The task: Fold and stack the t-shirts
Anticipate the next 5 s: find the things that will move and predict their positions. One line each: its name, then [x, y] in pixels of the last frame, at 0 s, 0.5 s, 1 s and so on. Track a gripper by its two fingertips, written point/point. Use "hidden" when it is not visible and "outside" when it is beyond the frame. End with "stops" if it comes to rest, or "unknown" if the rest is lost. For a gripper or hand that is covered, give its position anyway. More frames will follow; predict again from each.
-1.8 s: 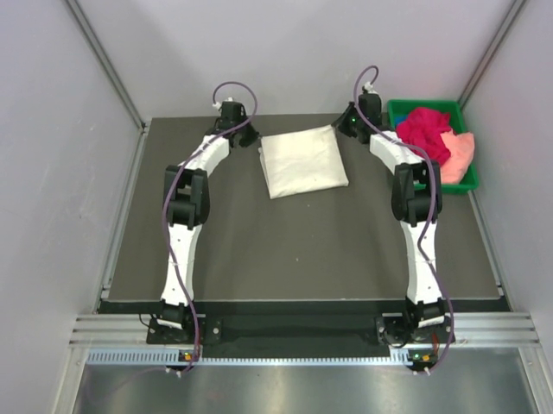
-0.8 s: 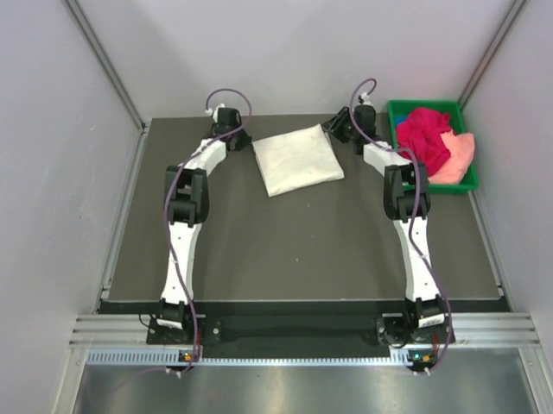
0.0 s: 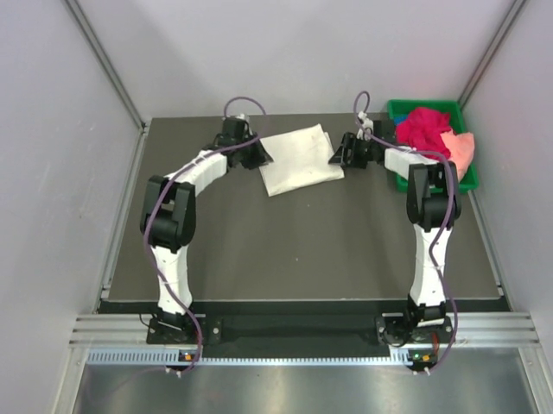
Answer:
robot's left gripper: [268, 163]/[272, 161] [258, 184]/[262, 182] [274, 164]/[279, 162] [273, 169]/[277, 166] [267, 164]/[272, 162] [265, 162]/[270, 159] [291, 174]/[295, 172] [279, 181]/[283, 179] [267, 187]/[272, 184] [256, 199]/[264, 195] [263, 198]/[270, 194]
robot's right gripper: [329, 163]/[341, 165] [333, 186]/[336, 187] [335, 169]/[349, 172] [328, 149]/[341, 153] [331, 145]/[331, 145] [334, 140]/[339, 144] [317, 149]/[317, 149] [312, 178]/[312, 178] [333, 184]/[333, 184] [338, 175]/[343, 178] [342, 181]/[349, 184]

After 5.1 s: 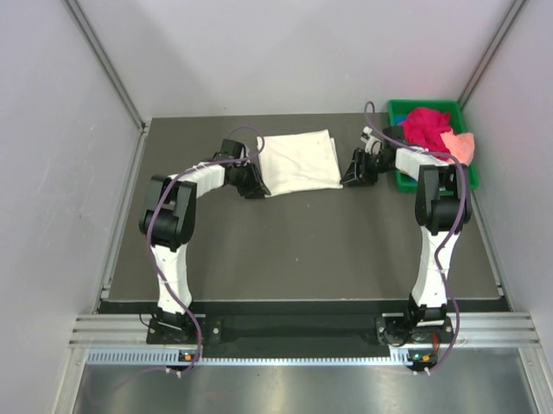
folded white t-shirt: [299, 162] [299, 162] [296, 164] [296, 164] [296, 164] [295, 164] [280, 161] [220, 153] [199, 150] [188, 148] [186, 148]
robot's left gripper: [266, 196]/[270, 194] [266, 193]/[266, 193] [255, 193]/[260, 190] [246, 171]/[253, 166] [256, 167]/[262, 163] [262, 164]/[262, 164] [246, 160]/[246, 160] [176, 154]/[176, 154] [161, 151]/[161, 151] [154, 149]/[154, 149] [138, 153]/[157, 142]
robot's right gripper: [341, 184]/[348, 186] [342, 187]/[342, 187] [340, 190]/[341, 191] [329, 196]/[346, 201] [316, 201]/[336, 205] [306, 195]/[326, 197] [308, 193]/[329, 195] [309, 191]/[329, 192] [308, 191]/[327, 192] [307, 194]/[327, 195] [314, 192]/[336, 192]

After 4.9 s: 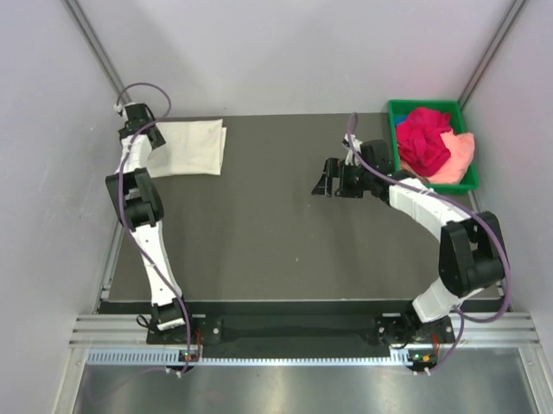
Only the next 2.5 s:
robot's left gripper: [140, 153]/[156, 145] [197, 147]/[218, 136] [273, 170]/[295, 174] [270, 177]/[291, 182] stops
robot's right gripper: [312, 193]/[334, 194] [331, 185]/[356, 184] [357, 186]/[385, 187] [371, 189]/[400, 192] [375, 190]/[403, 193] [375, 191]/[404, 194]

